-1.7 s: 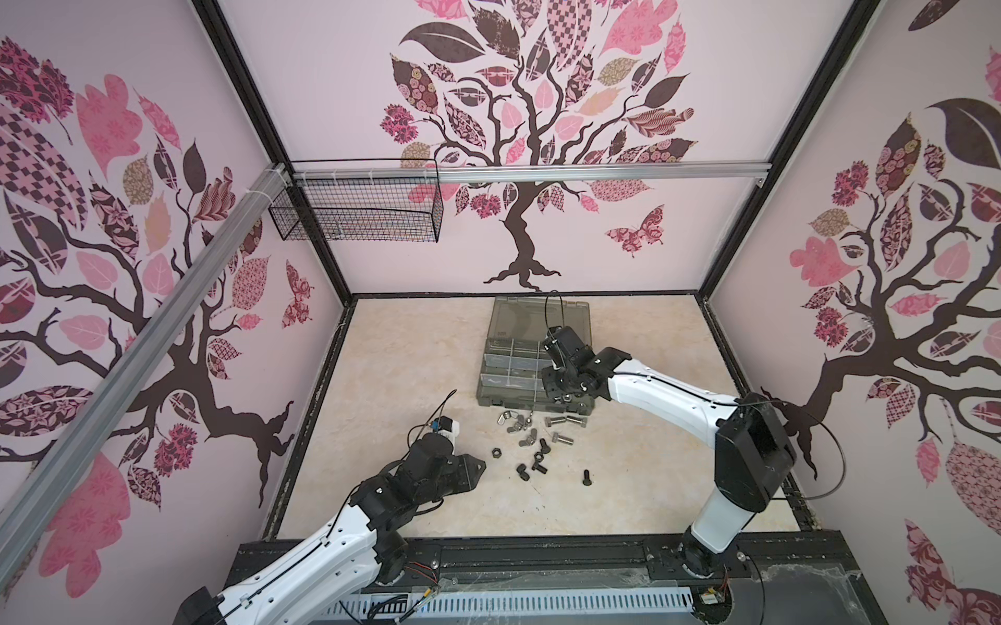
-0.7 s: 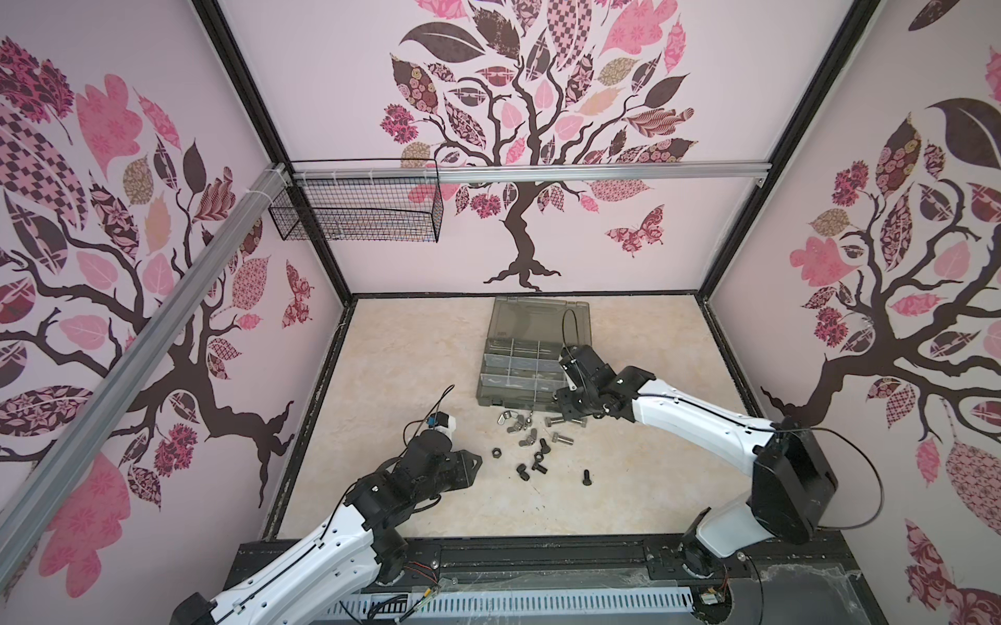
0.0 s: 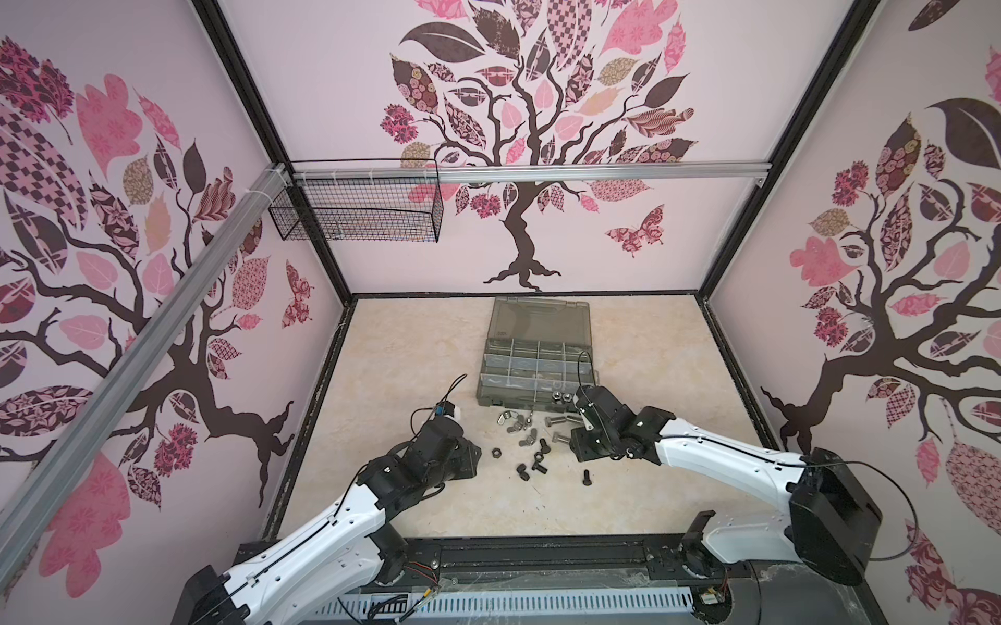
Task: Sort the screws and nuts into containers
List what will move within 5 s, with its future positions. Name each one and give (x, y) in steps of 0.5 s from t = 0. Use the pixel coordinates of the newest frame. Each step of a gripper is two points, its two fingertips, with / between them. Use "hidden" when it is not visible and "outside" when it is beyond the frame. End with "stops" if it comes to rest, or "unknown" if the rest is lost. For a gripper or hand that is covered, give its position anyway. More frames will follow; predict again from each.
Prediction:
robot's left gripper: (470, 453)/(480, 452) (473, 448)/(484, 447) (469, 448)/(483, 447) (475, 455)/(489, 455) (486, 451)/(500, 452) (490, 450)/(504, 451) (490, 452)/(503, 455) (492, 450)/(500, 452) (497, 418)/(504, 419) (512, 381)/(519, 382) (506, 384)/(519, 386)

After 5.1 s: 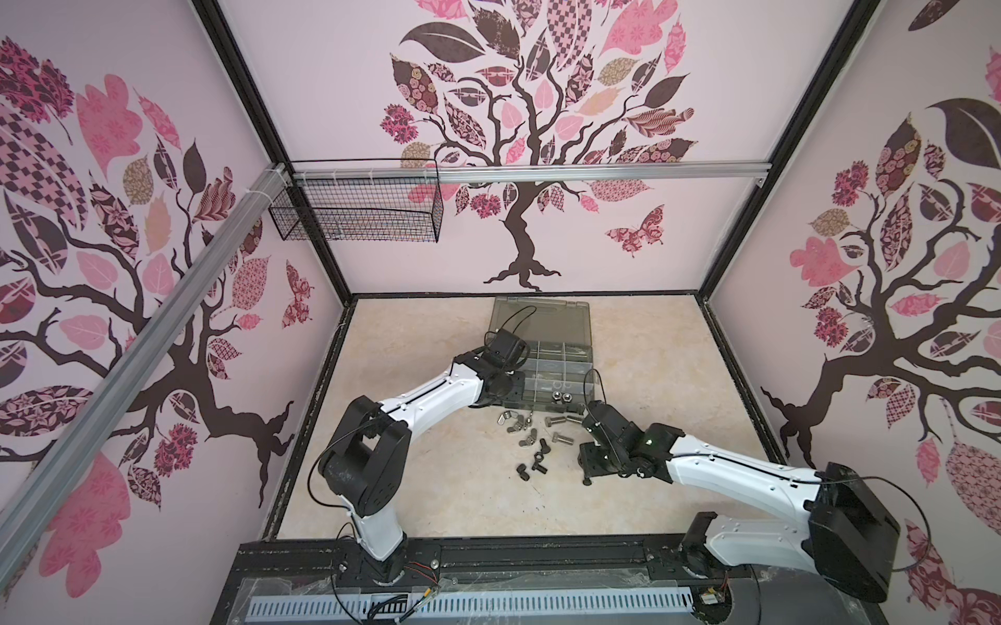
robot's left gripper: (503, 386)/(517, 388) (480, 413)/(494, 413) (462, 438)/(476, 437) (455, 453)/(469, 450) stops
robot's right gripper: (578, 462)/(596, 459) (577, 461)/(594, 458) (566, 461)/(582, 457) (551, 453)/(567, 450) (542, 456)/(558, 451) (538, 464)/(553, 458) (536, 470)/(551, 464) (523, 474)/(536, 468) (522, 480)/(533, 474) (520, 479)/(525, 477) (513, 469)/(517, 467)

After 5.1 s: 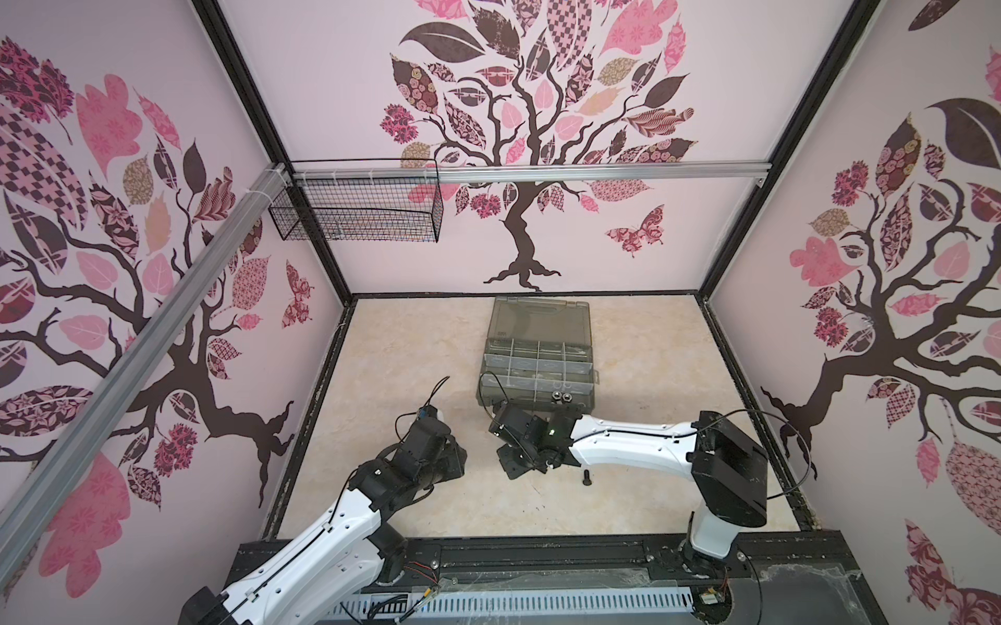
robot's left gripper: (453, 457)/(466, 454) (453, 457)/(466, 454) (455, 458)/(468, 454) (459, 457)/(471, 454) (470, 466)/(483, 465) (489, 460)/(504, 462) (499, 457)/(516, 460) (509, 451)/(526, 455) (510, 455)/(522, 459) (511, 453)/(519, 456) (512, 380)/(519, 381)
robot's right gripper: (508, 460)/(512, 457) (506, 384)/(510, 382) (507, 387)/(518, 383) (509, 390)/(522, 385) (535, 408)/(548, 403) (560, 431)/(574, 426) (565, 434)/(579, 430) stops

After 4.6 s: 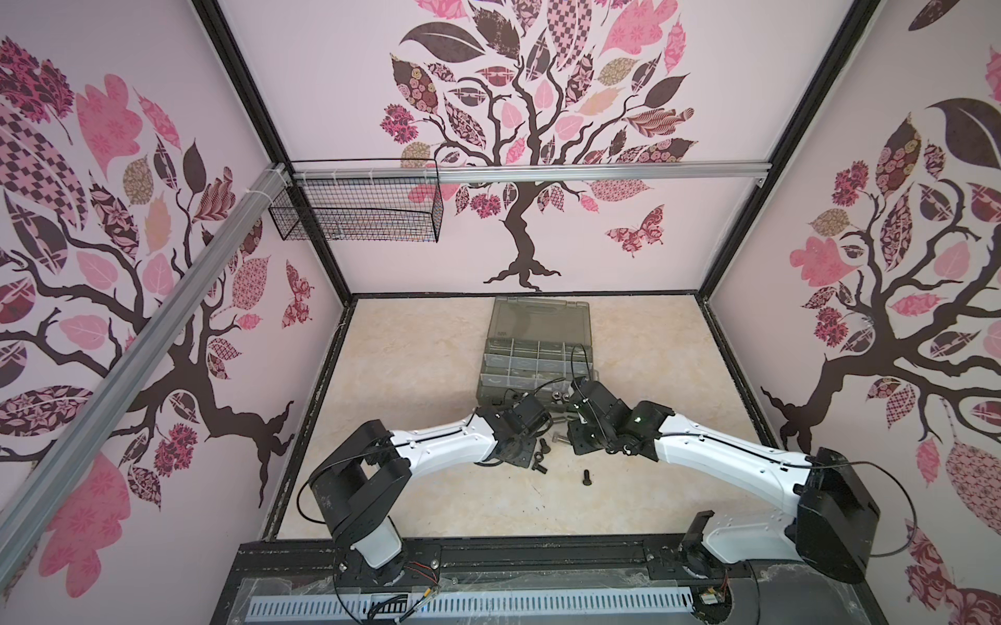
robot's left gripper: (512, 448)/(519, 450) (513, 376)/(520, 377) (508, 385)/(521, 387) (502, 380)/(517, 382) (469, 419)/(485, 420) (456, 440)/(472, 439) (455, 448)/(471, 446) stops
robot's right gripper: (568, 436)/(582, 432) (569, 434)/(584, 430) (574, 435)/(589, 432) (578, 441)/(592, 438) (578, 445)/(592, 442) (570, 455)/(582, 452) (544, 460)/(555, 456) (534, 461)/(545, 458) stops

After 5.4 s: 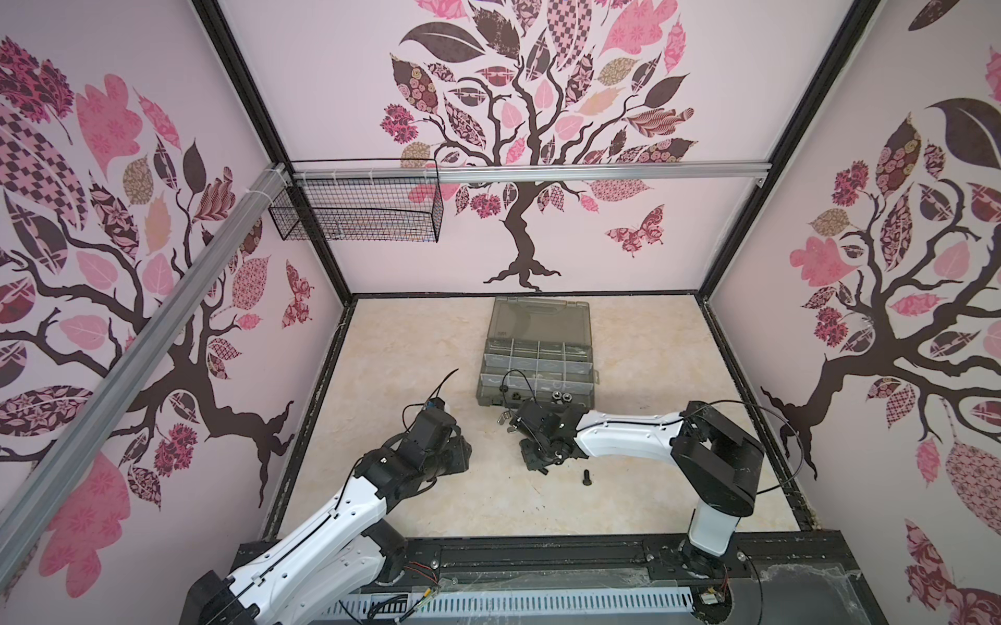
robot's left gripper: (455, 452)/(471, 449) (454, 453)/(470, 450) (454, 452)/(470, 449) (455, 452)/(471, 449) (456, 452)/(471, 449) (456, 455)/(472, 452) (472, 456)/(488, 455) (485, 462)/(502, 463) (518, 468)/(536, 471) (529, 470)/(546, 474) (540, 465)/(556, 470)
robot's right gripper: (529, 457)/(540, 454) (526, 455)/(534, 452) (507, 384)/(514, 382) (505, 386)/(515, 383) (508, 388)/(519, 384) (540, 401)/(552, 397) (578, 434)/(592, 431) (596, 443)/(610, 441) (600, 444)/(614, 443) stops

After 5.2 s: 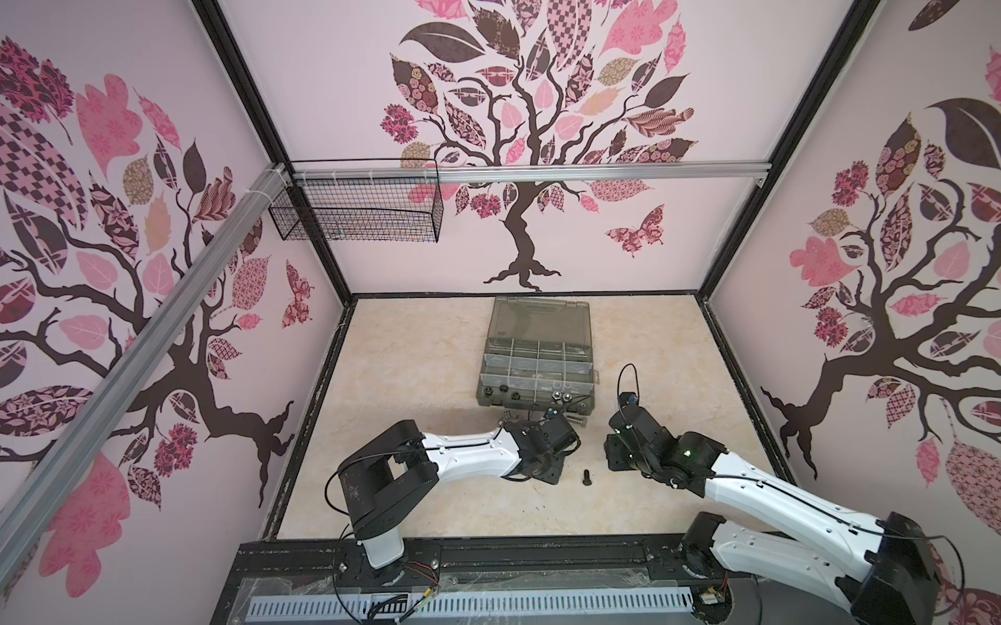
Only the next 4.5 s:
robot's left gripper: (539, 463)/(555, 469) (532, 462)/(549, 468) (531, 472)/(548, 478) (537, 466)/(554, 471) (545, 462)/(562, 466) (549, 451)/(565, 457) (514, 444)/(532, 447) (475, 464)/(494, 464) (470, 469)/(489, 470) (470, 471)/(489, 470)
robot's right gripper: (605, 447)/(620, 446) (605, 446)/(620, 445) (605, 445)/(621, 445) (606, 445)/(621, 445) (611, 443)/(627, 443) (622, 438)/(638, 439) (600, 443)/(615, 444) (564, 458)/(583, 458) (553, 463)/(572, 462) (545, 459)/(564, 458)

